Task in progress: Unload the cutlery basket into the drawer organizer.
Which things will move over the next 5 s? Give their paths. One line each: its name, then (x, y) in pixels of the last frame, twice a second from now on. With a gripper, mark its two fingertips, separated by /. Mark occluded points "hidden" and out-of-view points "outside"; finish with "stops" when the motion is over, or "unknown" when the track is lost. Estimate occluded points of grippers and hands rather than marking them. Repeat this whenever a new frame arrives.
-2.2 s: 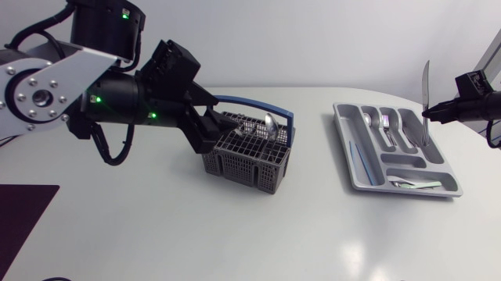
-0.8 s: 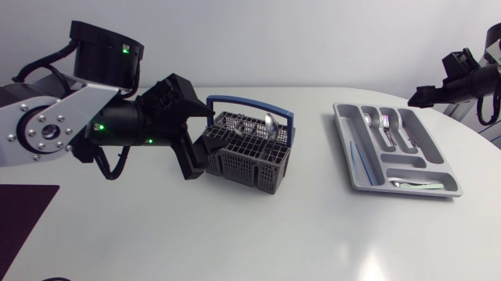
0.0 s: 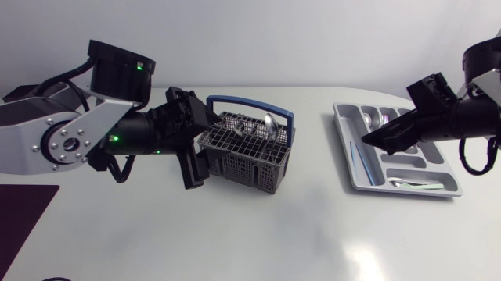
small silver spoon: (240, 141) (240, 141) (240, 141) (240, 141) (240, 141) (240, 141) (240, 140) (235, 137) (244, 140) (257, 144) (273, 150)
robot's left gripper: (221, 126)/(231, 166) (236, 134)/(240, 173) (241, 130)/(234, 164) (239, 128)/(226, 154) (242, 126)/(227, 149) (244, 125)/(229, 148) (244, 121)/(230, 144) (238, 108)/(225, 134) (236, 95)/(224, 124) (225, 79)/(220, 117) (248, 128)/(249, 133)
robot's right gripper: (361, 140)/(382, 130) (329, 179)/(347, 159) (324, 184)/(341, 163) (316, 193)/(332, 170) (314, 192)/(330, 169) (313, 194)/(329, 170) (312, 195)/(328, 172) (311, 195)/(327, 170) (313, 197)/(331, 170) (317, 203)/(337, 174) (315, 205)/(338, 168)

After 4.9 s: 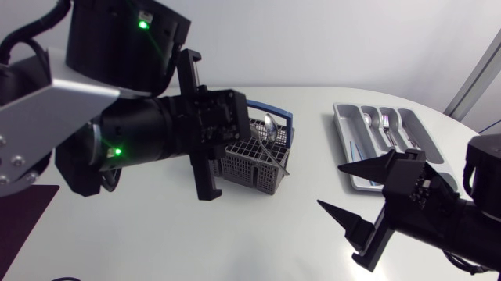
small silver spoon: (267, 148) (294, 157) (312, 161) (312, 166) (312, 167) (313, 173) (350, 173) (387, 162) (408, 167) (412, 178) (412, 183)
robot's left gripper: (242, 130)/(242, 135) (268, 141)/(269, 145) (279, 149)/(281, 152) (280, 154)/(282, 157) (281, 154)/(283, 157) (278, 130)/(296, 150) (244, 93)/(270, 117) (240, 97)/(265, 122) (234, 100)/(257, 124) (235, 104)/(258, 128) (241, 114)/(264, 134)
robot's right gripper: (316, 204)/(339, 169) (302, 192)/(326, 158) (298, 174)/(315, 151) (300, 167)/(308, 156) (305, 164)/(306, 163) (310, 172)/(310, 172) (347, 173)/(347, 173) (383, 168)/(383, 167) (405, 172)/(405, 172) (410, 184)/(410, 183) (412, 180)/(417, 163)

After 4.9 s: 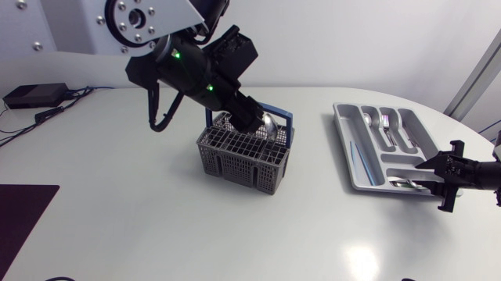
large silver spoon: (270, 143) (270, 143) (270, 143) (270, 143) (264, 133) (266, 125) (267, 116) (266, 112) (260, 114) (254, 116) (255, 119)
robot's left gripper: (241, 113)/(264, 135) (247, 133)/(271, 144) (258, 127)/(283, 133) (268, 127)/(279, 129) (271, 121)/(274, 122) (272, 102)/(275, 102) (277, 101)/(280, 101) (270, 112)/(272, 113) (258, 108)/(261, 109) (256, 98)/(259, 98) (262, 100)/(265, 101)
robot's right gripper: (411, 184)/(414, 170) (404, 172)/(415, 149) (378, 176)/(394, 151) (351, 192)/(368, 163) (341, 194)/(357, 164) (336, 196)/(352, 166) (331, 188)/(346, 157) (325, 188)/(339, 157) (289, 189)/(301, 162) (267, 175)/(276, 153) (259, 163)/(259, 161)

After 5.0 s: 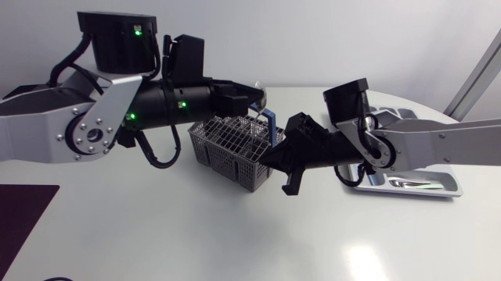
large silver spoon: (255, 119) (257, 123) (254, 116) (253, 99) (258, 101) (284, 119) (309, 137) (315, 145) (316, 151) (326, 133) (341, 94)
robot's left gripper: (262, 100)/(265, 101) (264, 105)/(267, 105) (261, 97)/(264, 97) (257, 80)/(260, 80) (263, 86)/(266, 87) (303, 116)/(305, 118) (324, 123)/(326, 125) (325, 130)/(327, 131) (320, 125)/(325, 130) (281, 107)/(306, 138) (300, 138)/(323, 179)
robot's right gripper: (259, 163)/(259, 161) (258, 154)/(258, 154) (257, 153)/(257, 153) (255, 155)/(255, 155) (284, 147)/(288, 139) (312, 170)/(324, 149) (307, 172)/(318, 141) (303, 169)/(306, 158) (304, 168)/(304, 167) (320, 147)/(320, 147) (335, 104)/(335, 104)

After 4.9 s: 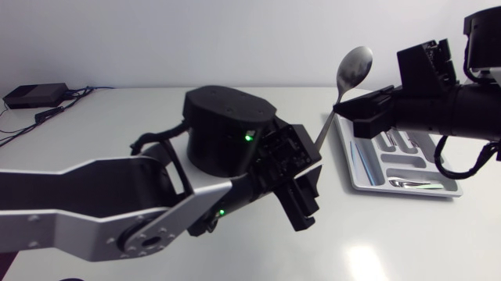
large silver spoon: (341, 98) (341, 80) (346, 69) (350, 68) (348, 69) (343, 72) (338, 75) (330, 73) (326, 74) stops
robot's left gripper: (299, 139)/(322, 183) (298, 122)/(325, 153) (304, 107)/(334, 134) (311, 96)/(342, 122) (309, 96)/(340, 120) (313, 94)/(343, 122) (307, 108)/(336, 134) (321, 120)/(326, 122) (322, 115)/(326, 117) (322, 118)/(326, 120) (319, 115)/(328, 118)
robot's right gripper: (333, 110)/(333, 110) (330, 94)/(330, 94) (332, 86)/(332, 86) (335, 86)/(335, 86) (337, 86)/(337, 86) (341, 83)/(341, 83) (338, 77)/(353, 78) (327, 85)/(343, 83) (318, 80)/(330, 79) (316, 76)/(318, 76) (316, 74)/(316, 74)

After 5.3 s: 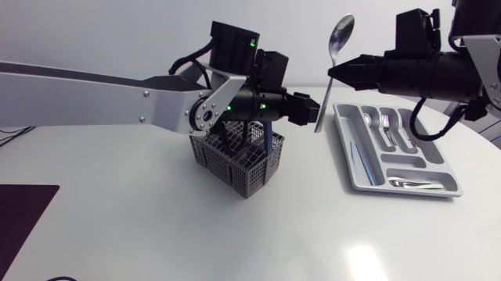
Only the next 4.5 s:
large silver spoon: (333, 71) (380, 91) (385, 109) (379, 123) (374, 130) hidden hidden hidden hidden (373, 130)
robot's left gripper: (302, 108)/(325, 115) (242, 69)/(273, 77) (190, 59)/(221, 70) (178, 69)/(207, 80) (167, 78)/(194, 89) (171, 106)/(194, 119) (194, 123)/(215, 139) (167, 104)/(189, 118) (185, 118)/(204, 130) (184, 129)/(203, 143)
robot's right gripper: (330, 73)/(330, 73) (382, 93)/(383, 93) (384, 109)/(384, 109) (378, 126)/(379, 126) (375, 126)/(386, 126) (337, 119)/(348, 116) (300, 141)/(311, 136) (298, 146)/(309, 141) (278, 167)/(288, 161) (280, 144)/(290, 139)

